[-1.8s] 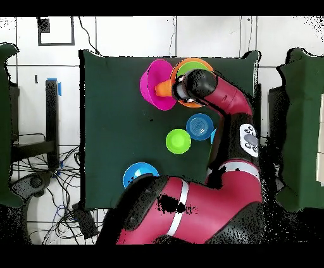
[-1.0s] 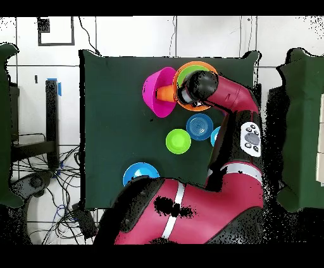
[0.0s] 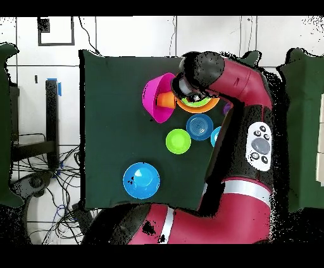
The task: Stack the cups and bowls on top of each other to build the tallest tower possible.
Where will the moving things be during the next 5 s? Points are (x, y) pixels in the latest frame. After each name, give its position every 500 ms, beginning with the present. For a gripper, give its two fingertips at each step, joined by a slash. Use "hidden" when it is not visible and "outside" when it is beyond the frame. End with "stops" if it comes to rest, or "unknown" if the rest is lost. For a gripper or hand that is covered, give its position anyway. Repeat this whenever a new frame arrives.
pink bowl: (160, 98) (160, 97) (160, 97) (160, 97) (160, 97) (160, 98) (159, 98) (156, 94) (154, 96) (149, 95) (141, 96)
small orange cup: (167, 100) (167, 99) (167, 99) (167, 99) (167, 99) (166, 99) (165, 99) (162, 98) (159, 98) (155, 98) (147, 97)
large orange bowl: (197, 89) (197, 89) (196, 89) (197, 88) (197, 88) (197, 92) (196, 96) (193, 98) (191, 96) (186, 95) (178, 93)
large green bowl: (195, 88) (195, 88) (195, 88) (195, 88) (195, 88) (195, 91) (193, 94) (189, 95) (186, 94) (181, 93) (173, 92)
gripper: (187, 87)/(193, 96) (190, 83)/(195, 93) (193, 84)/(198, 93) (192, 93)/(197, 102) (192, 97)/(196, 106) (194, 99)/(197, 108) (184, 102)/(187, 111) (176, 102)/(180, 110) (174, 101)/(178, 110) (169, 100)/(173, 109) (161, 99)/(166, 107)

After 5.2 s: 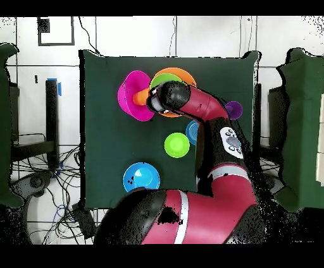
pink bowl: (137, 96) (133, 96) (119, 104) stops
small orange cup: (143, 97) (139, 97) (116, 104) stops
large orange bowl: (173, 92) (168, 87) (174, 89) (178, 94) (176, 93) (174, 92) (173, 92) (173, 92) (172, 89) (172, 83) (171, 82)
large green bowl: (168, 92) (165, 87) (174, 86) (176, 91) (174, 91) (172, 90) (171, 90) (171, 90) (171, 86) (176, 78) (173, 73)
gripper: (155, 96)/(160, 105) (158, 90)/(163, 98) (187, 88)/(191, 96) (190, 88)/(194, 97) (187, 89)/(192, 97) (184, 88)/(189, 97) (183, 89)/(188, 97) (184, 91)/(188, 97) (188, 90)/(188, 91) (189, 88)/(189, 88) (182, 85)/(182, 85)

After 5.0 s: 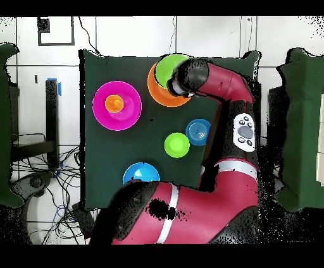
large orange bowl: (171, 82) (171, 81) (168, 76) (171, 76) stops
large green bowl: (174, 73) (160, 72) (150, 74) (147, 71) (148, 73) (136, 77) (128, 76) (133, 75) (136, 77) (135, 76) (134, 74)
gripper: (184, 86)/(184, 86) (169, 86)/(169, 86) (157, 89)/(157, 89) (156, 87)/(156, 87) (157, 90)/(157, 90) (139, 96)/(139, 96) (129, 95)/(129, 95) (137, 92)/(137, 92) (141, 95)/(141, 95) stops

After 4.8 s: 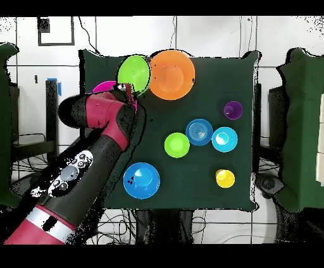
large green bowl: (134, 76) (135, 71) (127, 67) (113, 61) (140, 56) (135, 66) (113, 74) (92, 81) (92, 89) (98, 99) (112, 105)
gripper: (141, 93)/(141, 93) (144, 91)/(144, 91) (136, 88)/(136, 88) (108, 80)/(108, 80) (144, 74)/(144, 74) (143, 86)/(143, 86) (105, 88)/(105, 88) (85, 97)/(85, 97) (88, 104)/(88, 104) (97, 116)/(97, 116) (109, 123)/(109, 123)

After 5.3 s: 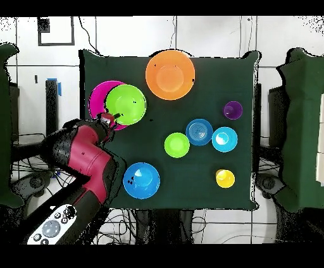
gripper: (120, 117)/(119, 123) (122, 111)/(120, 120) (125, 105)/(122, 114) (146, 96)/(144, 105) (185, 90)/(183, 99) (184, 94)/(183, 103) (170, 93)/(169, 102) (172, 93)/(172, 102) (186, 93)/(185, 102) (205, 97)/(202, 106) (193, 95)/(192, 105)

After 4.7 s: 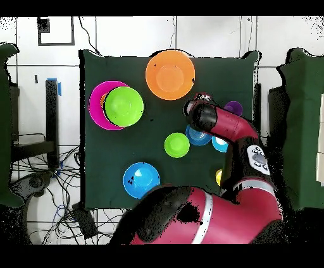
large orange bowl: (171, 75) (165, 71) (157, 63) (153, 58) stops
gripper: (203, 99)/(201, 108) (187, 91)/(187, 100) (177, 84)/(177, 93) (170, 80)/(170, 90) (169, 83)/(169, 93) (184, 103)/(185, 113) (189, 106)/(190, 116) (185, 95)/(187, 106) (191, 76)/(193, 88) (189, 62)/(191, 74) (179, 58)/(181, 70)

